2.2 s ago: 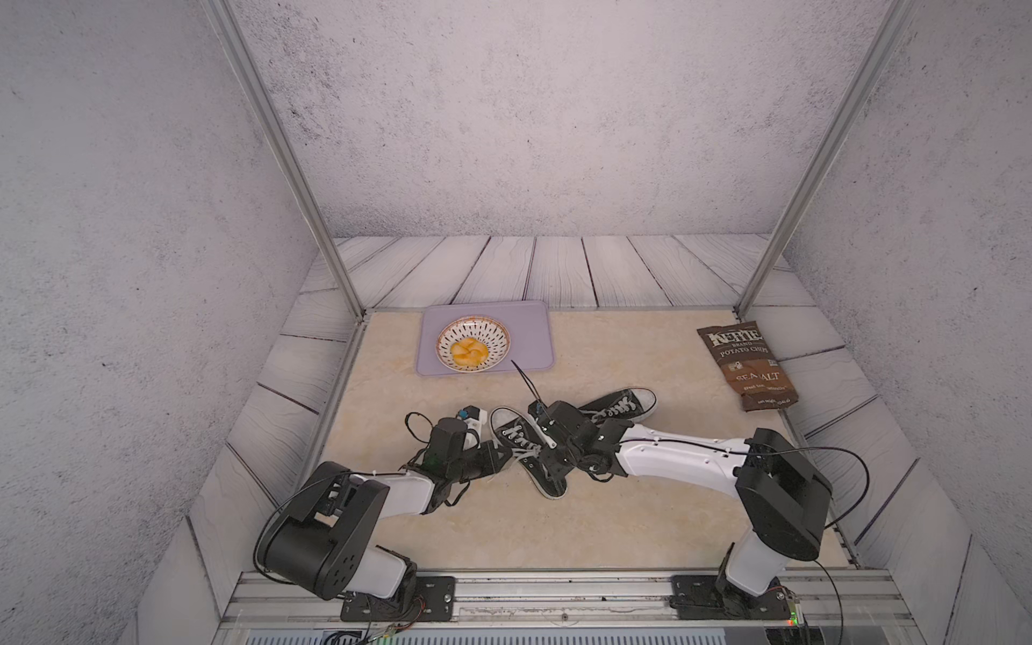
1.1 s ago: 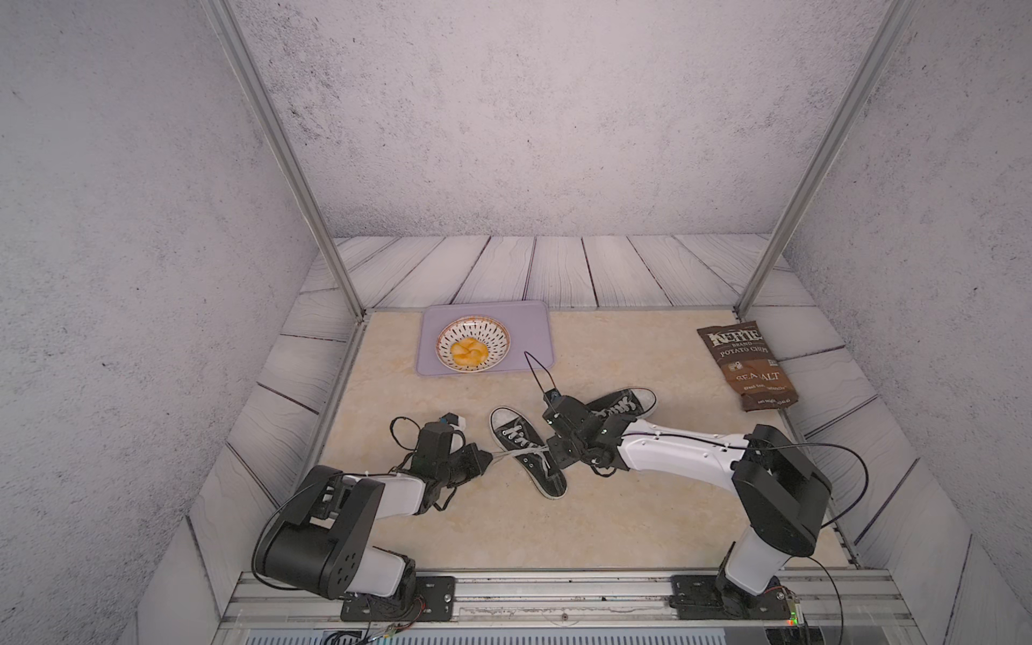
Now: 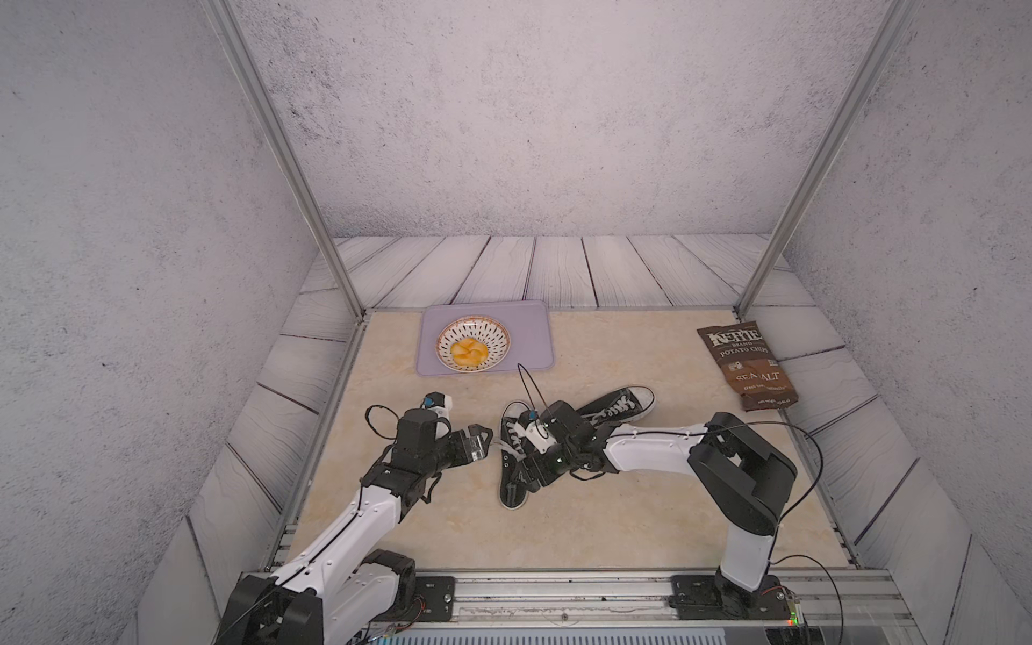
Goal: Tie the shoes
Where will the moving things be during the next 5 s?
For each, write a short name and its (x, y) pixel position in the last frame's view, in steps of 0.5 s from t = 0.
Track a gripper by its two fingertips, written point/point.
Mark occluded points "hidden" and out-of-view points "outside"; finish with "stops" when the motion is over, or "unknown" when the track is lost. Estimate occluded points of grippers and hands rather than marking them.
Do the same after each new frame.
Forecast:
black sneaker with white laces: (606, 413) (606, 413) (606, 413) (604, 415) (601, 419) (600, 434) (600, 434) (600, 434) (586, 439) (578, 443) (577, 443)
robot's left gripper: (458, 441)/(490, 433) (462, 419)/(494, 417) (501, 418)/(530, 424) (507, 414)/(535, 423) (524, 435)/(549, 449) (541, 439)/(562, 458) (553, 440)/(567, 456) (558, 455)/(559, 455) (560, 455)/(561, 456) (573, 444)/(574, 444) (580, 431)/(581, 431)
robot's right gripper: (511, 483)/(533, 468) (528, 455)/(558, 433) (608, 405)/(648, 411) (596, 398)/(626, 406) (593, 413)/(613, 412) (580, 428)/(602, 423) (594, 450)/(624, 445) (595, 454)/(620, 450) (585, 457)/(605, 454) (584, 462)/(611, 453) (572, 464)/(583, 452)

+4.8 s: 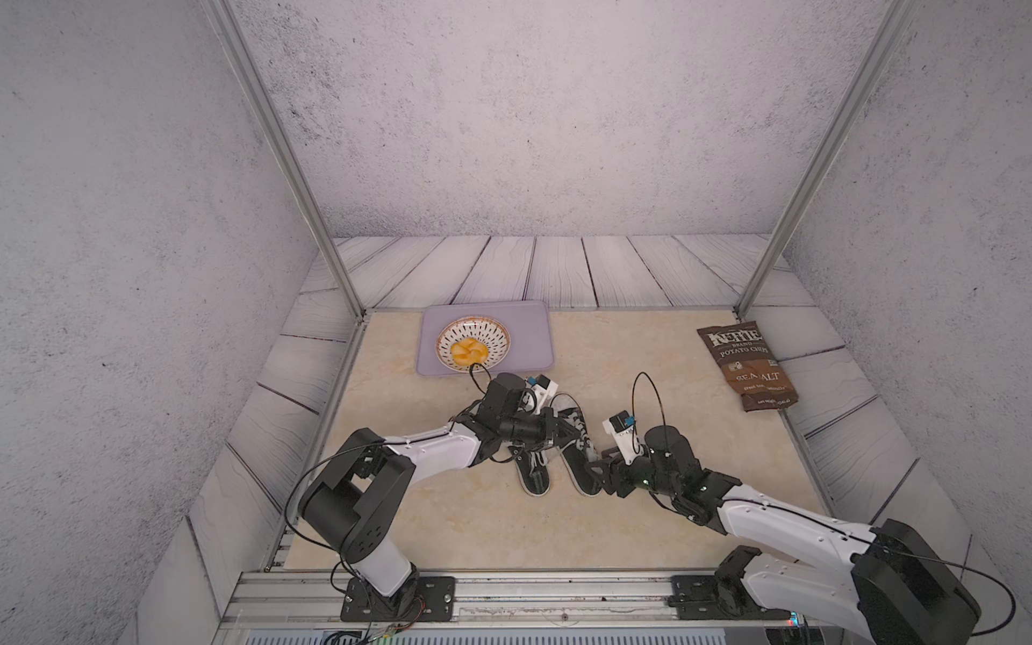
robot's left gripper: (579, 434)/(580, 434) (580, 431)/(581, 431) (567, 430)/(578, 424) (540, 421)/(556, 428) (582, 436)/(593, 454) (599, 432)/(606, 448) (593, 444)/(593, 445) (585, 426)/(585, 427) (579, 437)/(579, 437) stops
robot's right gripper: (585, 467)/(602, 455) (560, 457)/(570, 447) (559, 446)/(560, 445) (578, 446)/(579, 446) (596, 439)/(597, 438) (597, 432)/(598, 431) (604, 407)/(605, 407) (612, 394)/(643, 392) (638, 442)/(669, 454) (633, 465)/(650, 476) (650, 441)/(650, 441)

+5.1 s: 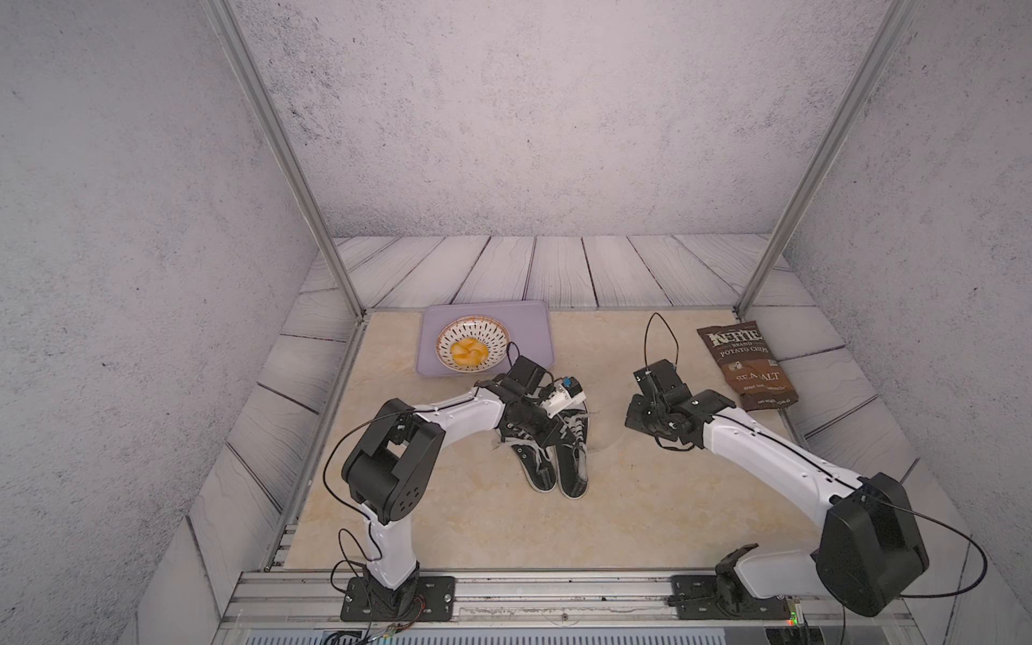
robot's left gripper: (573, 440)/(574, 440) (581, 431)/(588, 441) (589, 425)/(597, 438) (593, 430)/(593, 431) (585, 444)/(586, 445) (585, 435)/(586, 436) (582, 435)/(583, 435) (582, 435)/(583, 436) (581, 428)/(582, 429) stops
robot's right gripper: (639, 418)/(640, 418) (604, 381)/(605, 381) (602, 372)/(603, 372) (605, 365)/(606, 365) (574, 390)/(575, 390) (564, 422)/(576, 425) (573, 407)/(590, 407) (567, 404)/(575, 401) (567, 431)/(573, 430) (570, 437)/(573, 437) (573, 440)/(573, 440)

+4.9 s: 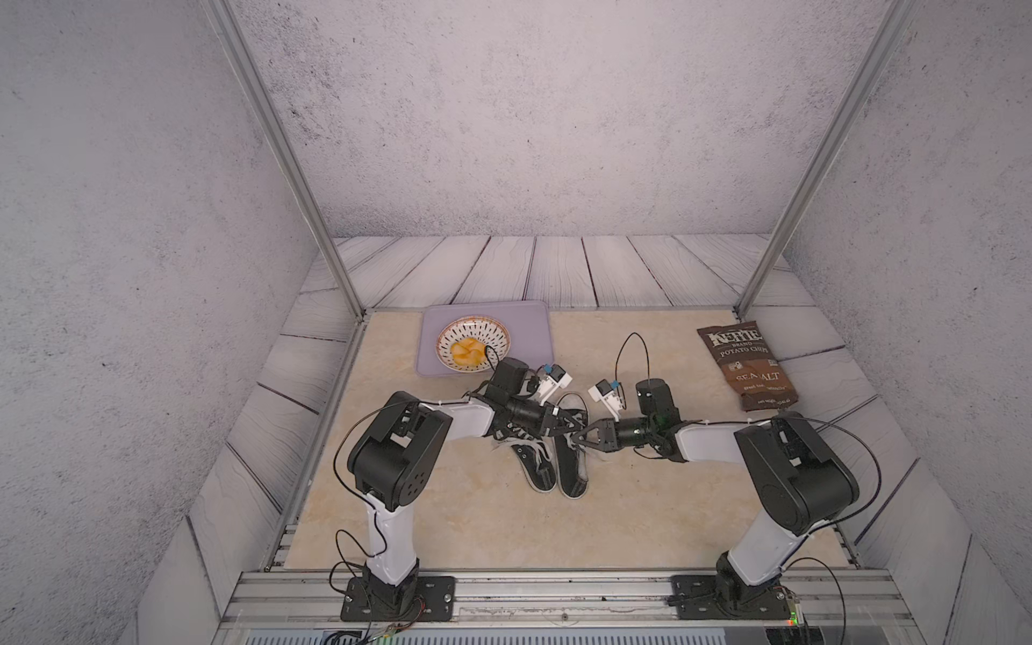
robot's left gripper: (579, 426)/(580, 426) (556, 432)/(560, 434) (564, 424)/(569, 429) (579, 432)/(583, 437) (575, 438)/(579, 445) (577, 440)/(578, 441) (575, 436)/(576, 436) (580, 439)/(580, 440) (577, 433)/(577, 433) (526, 449)/(527, 449) (527, 461)/(528, 461)
robot's right gripper: (572, 440)/(573, 440) (577, 440)/(577, 440) (579, 435)/(579, 435) (581, 433)/(581, 433) (581, 432)/(581, 432) (580, 437)/(583, 439) (586, 450)/(587, 450) (597, 455)/(597, 455) (607, 455)/(608, 455) (631, 453)/(632, 454) (641, 454)/(642, 454)

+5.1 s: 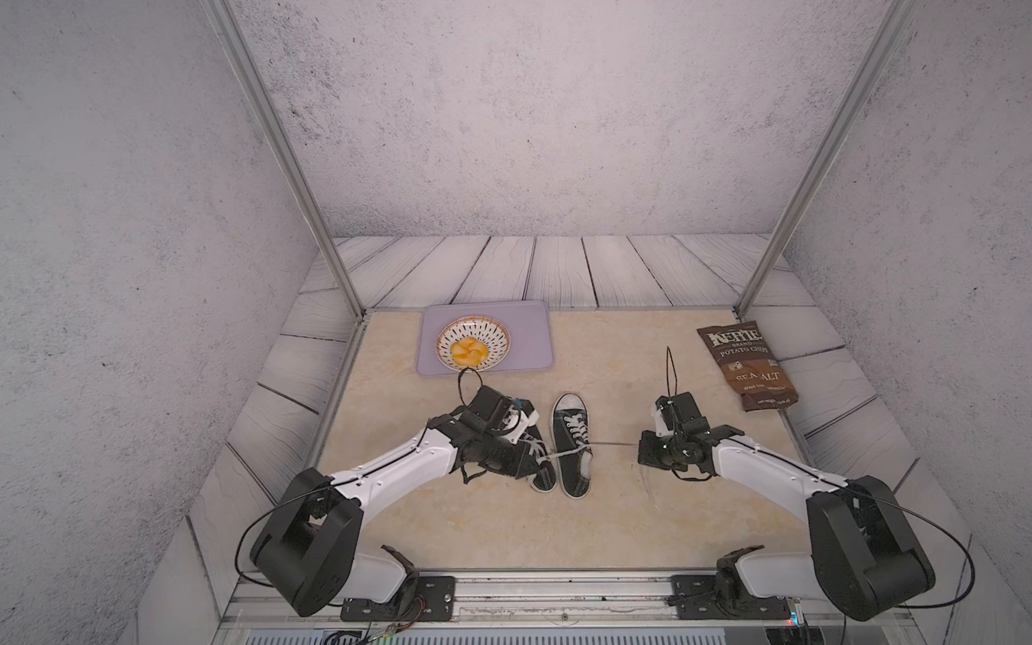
robot's left gripper: (537, 470)/(537, 471) (554, 507)/(564, 512) (571, 472)/(579, 477) (577, 479)/(578, 480) (572, 444)/(573, 445) (570, 440)/(570, 440) (578, 434)/(578, 435) (580, 427)/(581, 428) stops
robot's right gripper: (642, 454)/(643, 454) (641, 455)/(642, 455) (637, 454)/(638, 454) (636, 454)/(638, 454) (602, 397)/(603, 397) (560, 422)/(569, 423) (579, 427)/(599, 422) (588, 455)/(606, 455) (589, 437)/(605, 437) (585, 419)/(592, 421) (584, 424)/(586, 425)

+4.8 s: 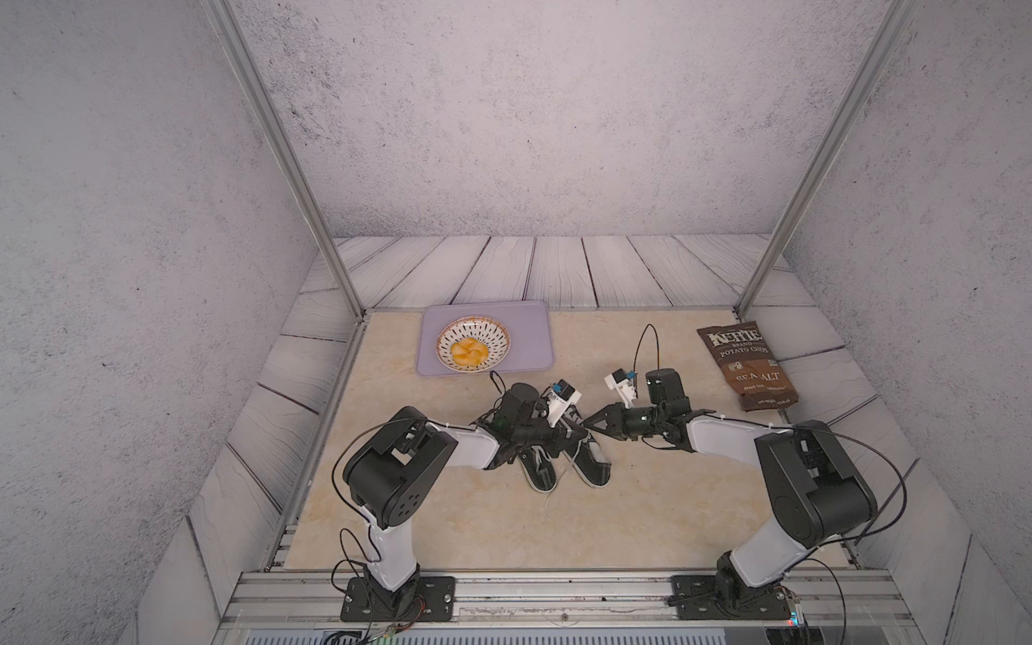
robot's left gripper: (586, 432)/(586, 432) (586, 432)/(586, 432) (564, 416)/(575, 422) (566, 425)/(576, 429) (572, 429)/(577, 432) (558, 432)/(558, 433) (631, 459)/(632, 460) (589, 437)/(604, 455) (583, 433)/(589, 439) (583, 431)/(586, 434) (582, 429)/(583, 429)

